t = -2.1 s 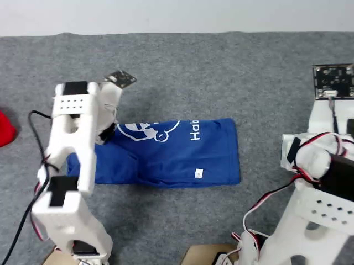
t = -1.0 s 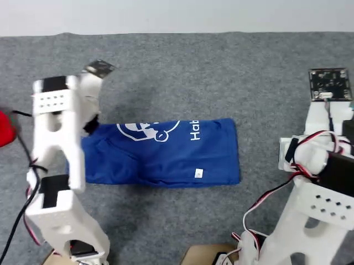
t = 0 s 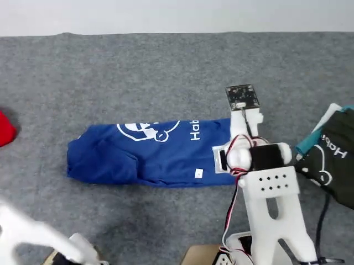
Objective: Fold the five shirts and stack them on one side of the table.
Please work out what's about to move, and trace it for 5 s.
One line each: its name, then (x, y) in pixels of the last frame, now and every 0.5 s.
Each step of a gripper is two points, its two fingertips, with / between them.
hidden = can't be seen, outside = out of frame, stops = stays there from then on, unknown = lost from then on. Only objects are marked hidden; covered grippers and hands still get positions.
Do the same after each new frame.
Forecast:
blue shirt with white print: (155, 153) (155, 153) (155, 153) (155, 153) (155, 153) (160, 153) (169, 152) (183, 150) (201, 149) (182, 148) (167, 148)
right gripper: (235, 153)/(247, 152) (226, 148)/(242, 147) (220, 144)/(238, 143) (219, 150)/(238, 149) (224, 153)/(234, 152) (233, 152)/(237, 152) (243, 149)/(247, 150) (260, 147)/(264, 148) (270, 143)/(274, 144) (222, 139)/(226, 138) (173, 139)/(176, 137)

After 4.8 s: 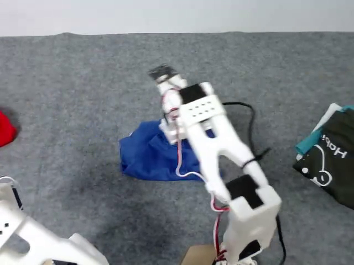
blue shirt with white print: (170, 147) (163, 148) (159, 149) (157, 148) (156, 149) (156, 151) (157, 152) stops
right gripper: (185, 136)/(189, 135) (153, 142)/(157, 140) (131, 146)/(136, 142) (121, 146)/(132, 137) (138, 144)/(146, 137) (138, 165)/(144, 161) (147, 181)/(152, 177) (175, 187)/(181, 183) (197, 187)/(202, 184) (189, 164)/(194, 162) (191, 173)/(196, 171)

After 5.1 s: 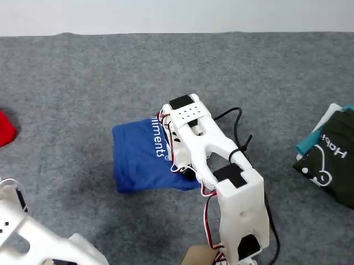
blue shirt with white print: (159, 154) (159, 154) (159, 154) (163, 152) (164, 151) (164, 151) (164, 151) (164, 151) (164, 151) (169, 149) (179, 137)
right gripper: (192, 179)/(197, 177) (191, 152)/(196, 150) (190, 128)/(194, 126) (189, 119)/(193, 117) (189, 125)/(194, 123) (195, 141)/(203, 138) (187, 148)/(200, 144) (181, 153)/(196, 148) (183, 154)/(193, 150) (194, 149)/(198, 147) (206, 132)/(208, 129)

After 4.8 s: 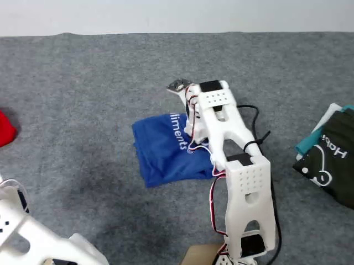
blue shirt with white print: (178, 146) (181, 123) (172, 114) (172, 114) (172, 114) (172, 114) (172, 114) (172, 114) (172, 114) (174, 113) (192, 116)
right gripper: (206, 144)/(209, 141) (206, 114)/(207, 110) (191, 106)/(191, 102) (190, 107)/(192, 94) (193, 99)/(202, 91) (202, 108)/(212, 105) (192, 121)/(206, 121) (174, 121)/(190, 120) (177, 122)/(187, 121) (188, 118)/(191, 118) (208, 115)/(212, 115)

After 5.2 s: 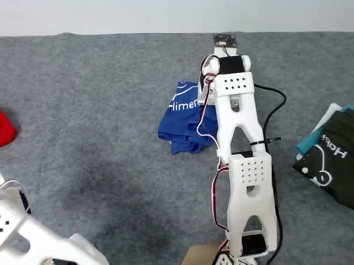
blue shirt with white print: (199, 117) (201, 121) (202, 123) (202, 123) (202, 123) (202, 123) (202, 123) (201, 123) (201, 123) (200, 124) (198, 125)
right gripper: (216, 114)/(220, 114) (208, 123)/(219, 122) (199, 114)/(208, 112) (189, 116)/(198, 114) (187, 122)/(195, 119) (184, 127)/(192, 124) (178, 133)/(185, 130) (166, 142)/(173, 139) (179, 132)/(187, 129) (189, 129)/(196, 126) (198, 125)/(206, 123)

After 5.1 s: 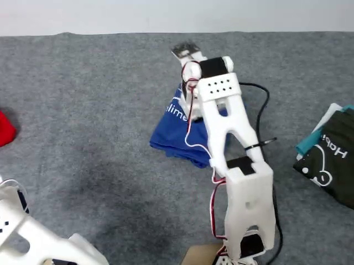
blue shirt with white print: (198, 125) (198, 126) (198, 126) (198, 126) (198, 126) (198, 126) (198, 126) (199, 124) (205, 119) (242, 120) (279, 121)
right gripper: (200, 125)/(207, 122) (203, 132)/(212, 129) (208, 135)/(217, 132) (213, 127)/(226, 126) (204, 136)/(221, 135) (200, 134)/(217, 132) (201, 136)/(211, 134) (207, 134)/(211, 133) (220, 124)/(224, 124) (257, 122)/(261, 122) (293, 119)/(297, 121)

